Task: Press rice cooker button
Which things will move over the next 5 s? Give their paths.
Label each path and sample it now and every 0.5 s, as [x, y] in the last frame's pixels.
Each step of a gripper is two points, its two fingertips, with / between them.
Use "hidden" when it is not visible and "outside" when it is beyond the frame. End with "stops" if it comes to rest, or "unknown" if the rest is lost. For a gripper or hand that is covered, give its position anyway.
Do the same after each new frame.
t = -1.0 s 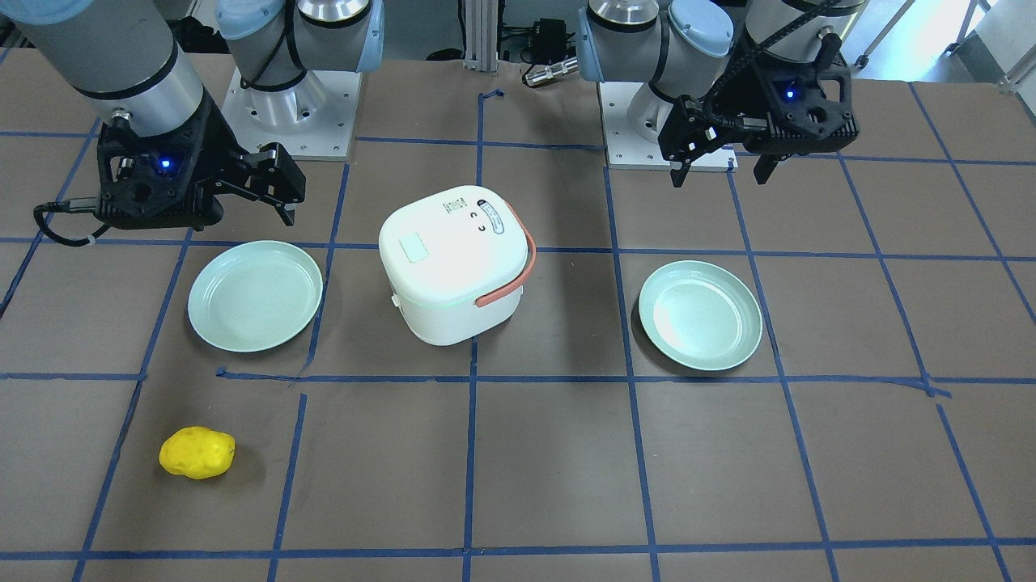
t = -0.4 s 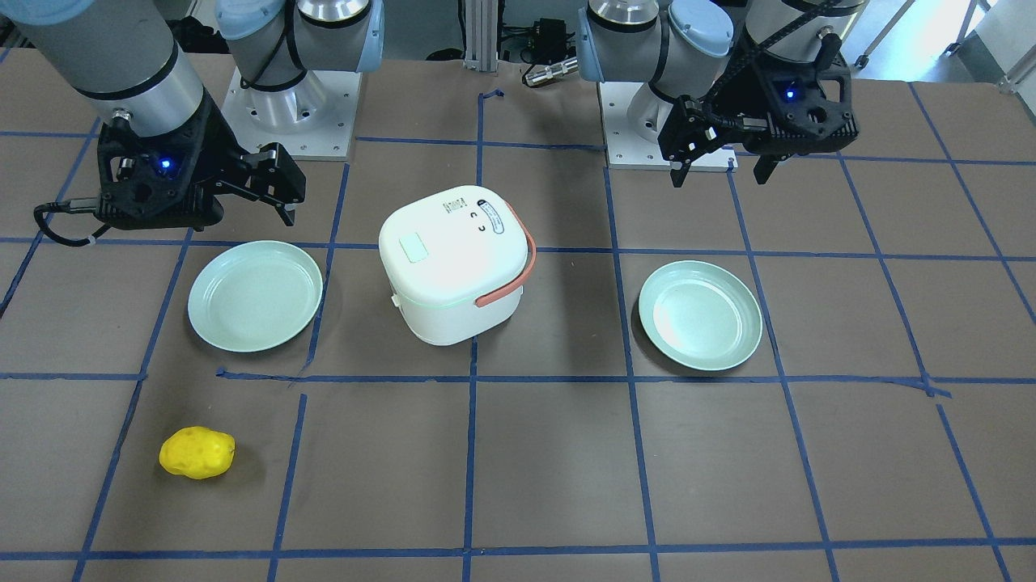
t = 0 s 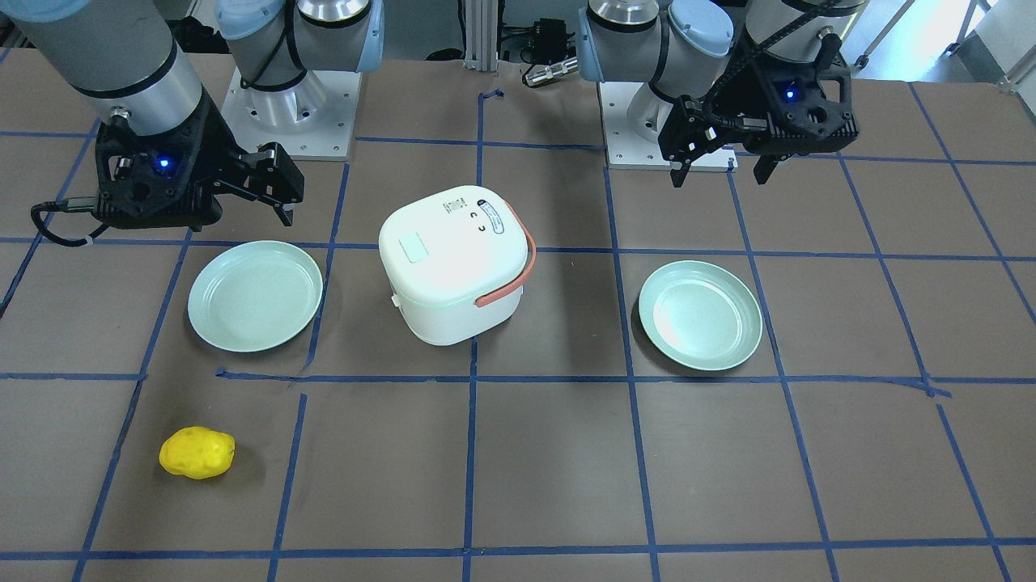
robot's right gripper: [286, 219]/[203, 223] [285, 217]/[201, 221] [288, 215]/[204, 219] [300, 214]/[241, 219] [334, 210]/[323, 210] [386, 209]/[386, 209] [402, 231]/[402, 231] [414, 237]/[414, 237] stops

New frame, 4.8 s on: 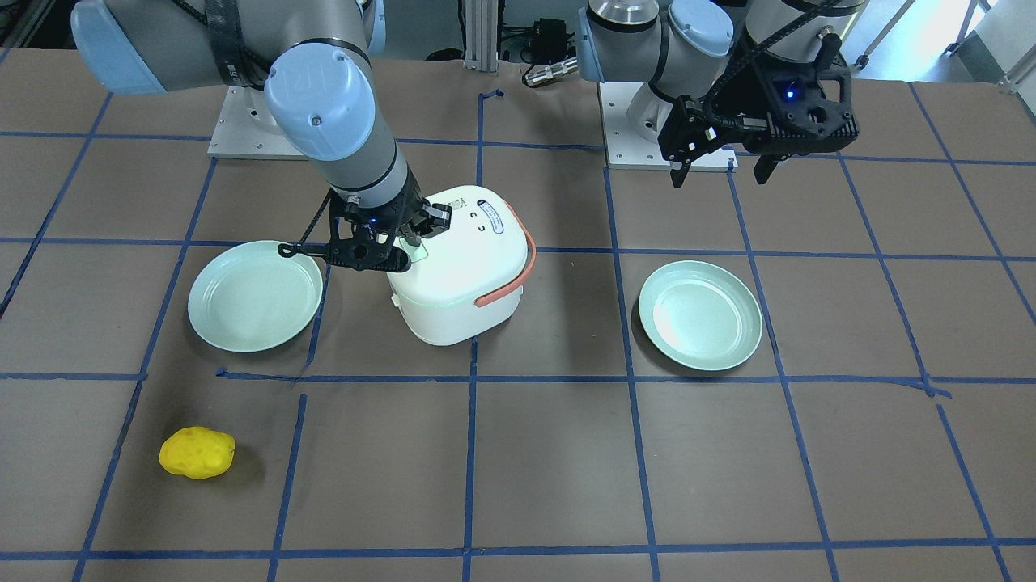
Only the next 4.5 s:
white rice cooker with hinged lid: [456, 264] [459, 257] [462, 250] stops
robot's right gripper: [415, 239]/[415, 239] [414, 240]/[414, 240] [414, 215]/[413, 215] [426, 211]/[371, 201] [383, 221]/[305, 209] [321, 215]/[237, 210] [297, 198]/[209, 195] [297, 194]/[210, 191] [299, 193]/[213, 191] [283, 197]/[197, 193]

